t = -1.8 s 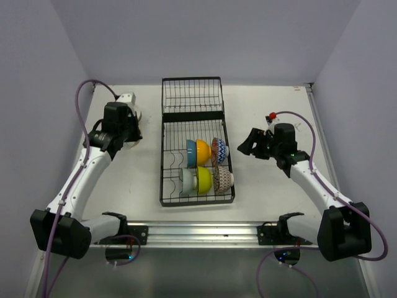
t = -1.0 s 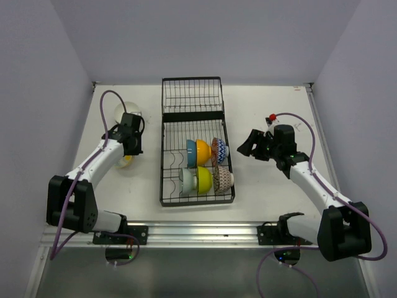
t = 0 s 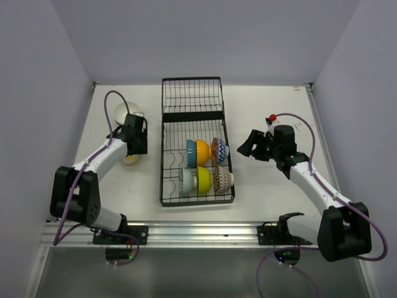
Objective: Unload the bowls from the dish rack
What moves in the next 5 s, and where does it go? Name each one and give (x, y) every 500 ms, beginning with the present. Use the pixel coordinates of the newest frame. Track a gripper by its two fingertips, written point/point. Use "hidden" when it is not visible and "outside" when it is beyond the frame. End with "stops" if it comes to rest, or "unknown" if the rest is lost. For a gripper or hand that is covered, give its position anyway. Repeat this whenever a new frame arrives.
pale green bowl: (187, 181) (187, 181) (187, 181) (187, 181) (187, 181) (187, 181) (185, 182) (184, 181) (182, 178) (181, 171) (176, 153)
robot's left gripper: (131, 151)/(142, 151) (135, 144)/(150, 143) (162, 154)/(173, 154) (176, 171)/(187, 172) (181, 184)/(188, 184) (189, 182)/(189, 182) (185, 180)/(185, 180) (184, 177)/(184, 177) (183, 173)/(183, 173) (183, 167)/(183, 167) (183, 156)/(183, 156)

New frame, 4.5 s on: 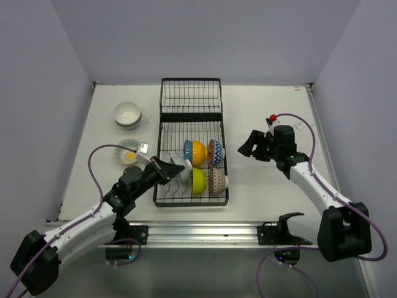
pale green bowl: (181, 170) (176, 152) hidden (128, 134) (127, 141) (127, 146) (128, 150) stops
robot's left gripper: (183, 166)/(183, 166) (182, 153)/(182, 153) (158, 133)/(158, 133) (137, 140)/(137, 141) (137, 143)/(138, 143) (138, 150)/(138, 150) (138, 153)/(140, 153) (131, 148)/(143, 151) (145, 134)/(159, 134) (173, 149)/(182, 150) (183, 156)/(191, 157)

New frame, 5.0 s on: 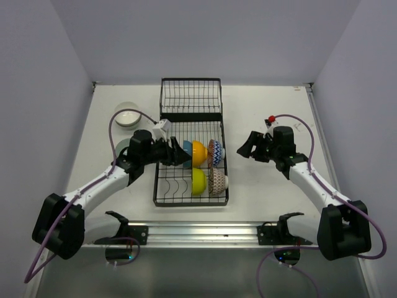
blue bowl: (189, 154) (189, 154) (189, 154) (189, 154) (189, 153) (187, 154) (186, 154) (185, 153) (185, 151) (183, 149) (173, 140)
robot's left gripper: (183, 156)/(191, 157) (181, 156)/(189, 157) (184, 156)/(190, 156) (187, 158)/(189, 158) (187, 155)/(189, 155) (182, 154)/(183, 153) (181, 152)/(182, 151) (180, 150)/(181, 149) (177, 147)/(178, 146) (178, 142)/(178, 142) (175, 132)/(175, 132)

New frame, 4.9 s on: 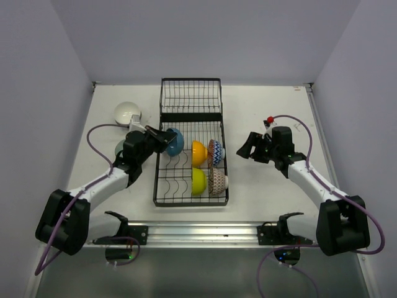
blue bowl: (174, 142) (166, 126) hidden (121, 110) (124, 110) (125, 109) (126, 111) stops
robot's left gripper: (175, 133)/(175, 133) (171, 120)/(171, 120) (143, 115)/(143, 115) (135, 109)/(135, 109) (136, 107)/(136, 107) (136, 106)/(136, 106) (139, 108)/(139, 108) (138, 109)/(140, 109) (130, 97)/(143, 97) (163, 126)/(174, 124) (184, 152)/(193, 152)

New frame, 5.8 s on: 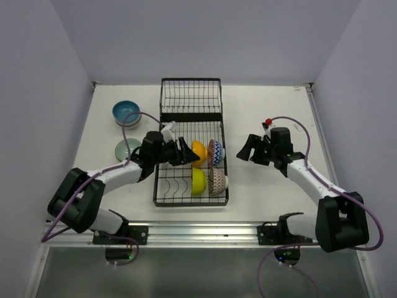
orange bowl: (199, 154) (200, 154) (199, 153) (196, 147) (182, 135) (146, 132) (127, 142) (127, 147) stops
robot's left gripper: (192, 159)/(199, 158) (200, 155)/(201, 154) (199, 152)/(199, 152) (200, 145)/(200, 145) (192, 135)/(192, 135) (156, 128)/(156, 128) (135, 146)/(136, 146) (139, 148)/(139, 148) (135, 147)/(140, 148) (136, 147)/(138, 147) (136, 149)/(140, 150)

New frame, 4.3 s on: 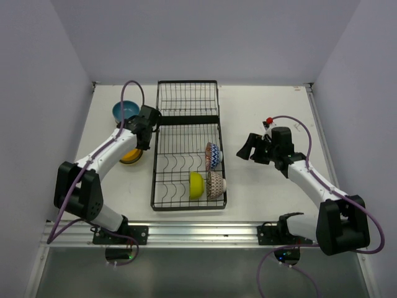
lime green bowl: (197, 185) (197, 185) (197, 185) (197, 185) (197, 185) (198, 184) (196, 182) (193, 170) (180, 141) (131, 138) (123, 146)
robot's left gripper: (135, 145)/(139, 147) (137, 151)/(138, 152) (146, 134)/(158, 135) (181, 164)/(191, 166) (190, 183)/(197, 184) (200, 185)/(200, 185) (197, 183)/(197, 183) (197, 169)/(197, 169) (185, 131)/(185, 131) (143, 148)/(143, 148) (135, 152)/(135, 152)

